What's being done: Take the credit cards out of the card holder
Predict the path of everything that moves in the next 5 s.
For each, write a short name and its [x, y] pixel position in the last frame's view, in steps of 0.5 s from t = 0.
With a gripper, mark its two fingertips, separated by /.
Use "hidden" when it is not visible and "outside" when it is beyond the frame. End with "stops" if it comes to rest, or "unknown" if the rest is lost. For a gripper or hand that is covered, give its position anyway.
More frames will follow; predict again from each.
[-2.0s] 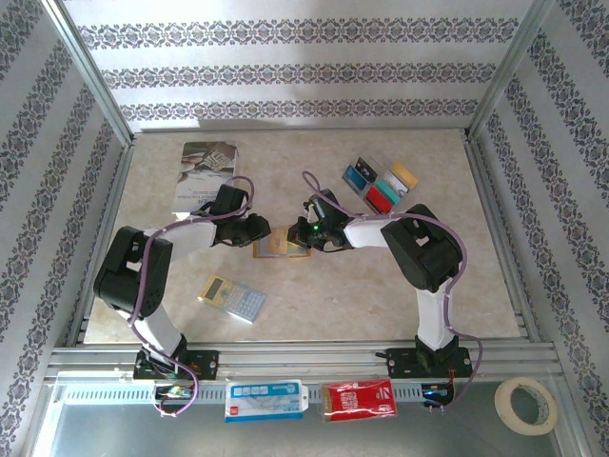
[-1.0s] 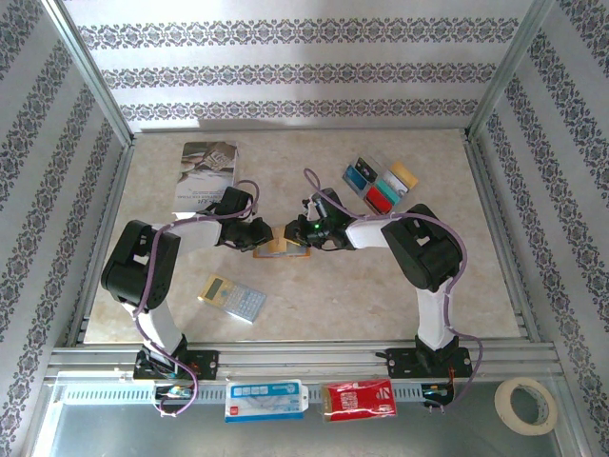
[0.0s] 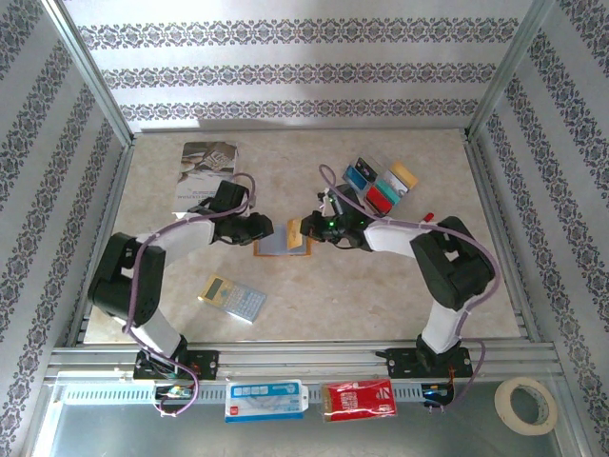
gold credit card: [296, 233] [323, 212] [332, 177] hidden [403, 173] stops
robot's left gripper: [263, 235]/[272, 232] [231, 212]/[250, 205] [203, 238]/[231, 228] [203, 238]/[232, 228] [216, 235]/[241, 222] [224, 233]/[247, 218] [225, 234]/[247, 219] [224, 234]/[247, 220] [217, 236]/[242, 221] [212, 240]/[235, 224] [212, 241]/[235, 225]
robot's right gripper: [300, 230]/[300, 230] [326, 211]/[327, 211] [337, 176]/[337, 176] [392, 166]/[392, 166] [405, 164]/[405, 163] [401, 167]/[402, 167] [404, 171]/[404, 170] [409, 167]/[415, 163] [351, 179]/[365, 171] [293, 230]/[313, 221] [278, 241]/[301, 236]

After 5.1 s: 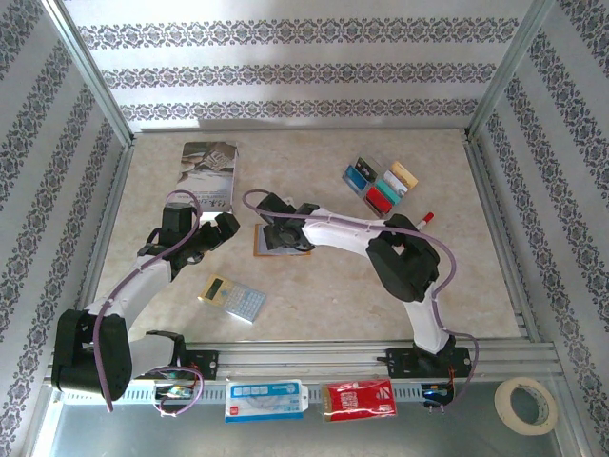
robot's left gripper: [212, 241]/[235, 225] [215, 245]/[238, 228] [220, 247]/[240, 232] [248, 250]/[257, 244] [265, 255]/[270, 252] [267, 258]/[272, 254] [272, 254]/[277, 250] [280, 246]/[284, 243] [296, 251]/[302, 248] [293, 247]/[304, 242] [269, 234]/[281, 229]
robot's right gripper: [275, 238]/[297, 234] [271, 242]/[289, 238] [282, 250]/[295, 248] [282, 248]/[293, 247] [282, 248]/[292, 247] [283, 247]/[292, 247] [283, 247]/[292, 247] [287, 237]/[298, 240] [305, 225]/[316, 229] [311, 225]/[321, 229] [304, 234]/[313, 236]

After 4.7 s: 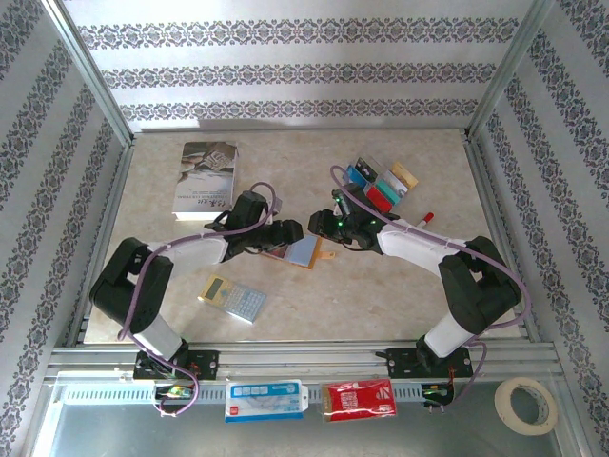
red credit card: [279, 242] [277, 247] [276, 251] stops
robot's left gripper: [290, 241]/[303, 236] [270, 236]/[279, 232] [271, 248]/[279, 245] [267, 251]/[275, 248] [266, 250]/[271, 247] stops
robot's right gripper: [311, 225]/[321, 229] [299, 241]/[308, 243] [298, 247]/[308, 249] [298, 242]/[307, 244] [289, 244]/[292, 245] [283, 247]/[285, 248] [283, 250]/[286, 251] stops

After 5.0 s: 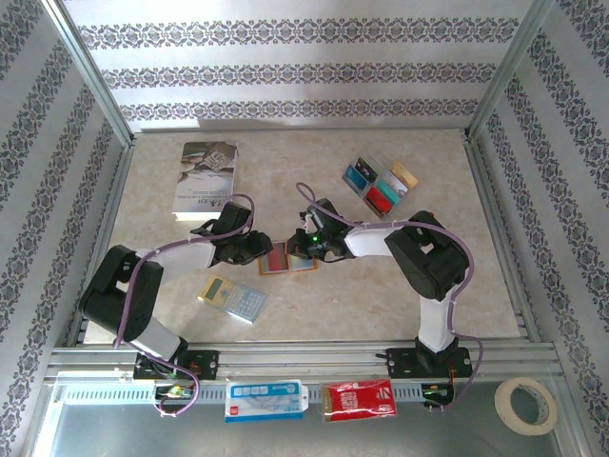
red credit card: [276, 256] [277, 255] [279, 253] [281, 252] [289, 248] [304, 234] [301, 219] [302, 212] [302, 207] [309, 206] [345, 195]
robot's left gripper: [262, 253]/[270, 248] [270, 254]/[276, 251] [271, 255]/[277, 252] [271, 254]/[276, 252] [271, 253]/[276, 251] [269, 235]/[288, 228] [288, 224]/[298, 218] [299, 212]/[299, 211] [299, 211]/[299, 211] [289, 217]/[293, 213] [238, 231]/[254, 221]
robot's right gripper: [287, 251]/[288, 251] [291, 248]/[292, 249] [290, 248]/[293, 250] [287, 247]/[290, 248] [296, 246]/[297, 246] [311, 229]/[312, 229] [308, 213]/[308, 213] [312, 204]/[312, 205] [308, 202]/[309, 204] [309, 208]/[309, 208] [339, 195]/[340, 195]

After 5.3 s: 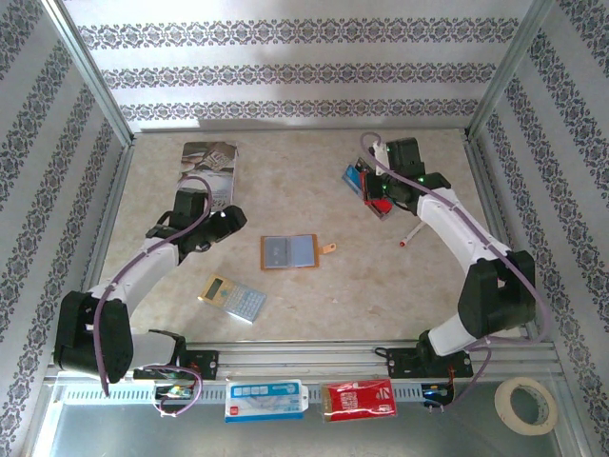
red credit card: [366, 188] [376, 197] [378, 200] [378, 201] [378, 202] [378, 202] hidden hidden [378, 202] stops
robot's left gripper: [220, 232]/[242, 219] [216, 231]/[243, 217] [221, 232]/[246, 218] [223, 233]/[247, 218] [224, 233]/[248, 218] [224, 232]/[247, 216] [224, 229]/[244, 211] [227, 228]/[246, 210] [223, 236]/[242, 218] [222, 241]/[240, 222] [232, 258]/[249, 239]
robot's right gripper: [367, 183]/[368, 183] [378, 186]/[379, 186] [377, 190]/[378, 190] [377, 193]/[378, 193] [379, 190]/[386, 186] [367, 179]/[382, 177] [324, 231]/[348, 228] [291, 250]/[315, 246] [275, 253]/[297, 245] [276, 254]/[297, 246] [282, 251]/[296, 247]

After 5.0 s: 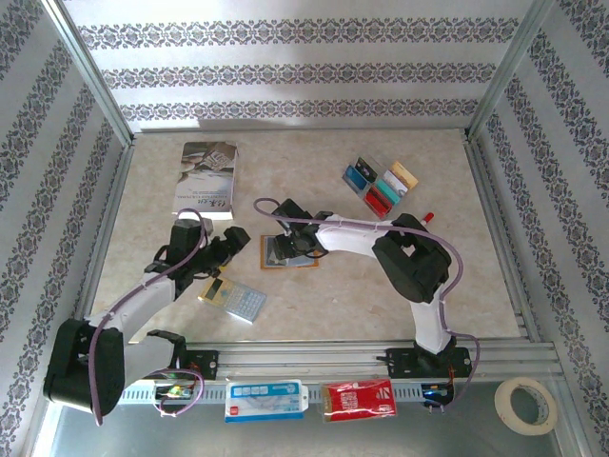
robot's left gripper: [231, 257]/[249, 239] [253, 260]/[263, 251] [267, 255]/[273, 250] [269, 253]/[275, 248] [272, 250]/[279, 245] [274, 253]/[279, 250] [279, 254]/[284, 251] [280, 255]/[285, 252] [301, 251]/[311, 247] [310, 249]/[322, 244] [303, 244]/[315, 240]
robot's right gripper: [282, 251]/[296, 247] [285, 249]/[296, 246] [289, 247]/[296, 246] [292, 248]/[297, 247] [293, 249]/[296, 249] [292, 249]/[296, 249] [293, 249]/[296, 249] [292, 237]/[299, 238] [311, 225]/[319, 226] [328, 218]/[336, 220] [330, 218]/[338, 220]

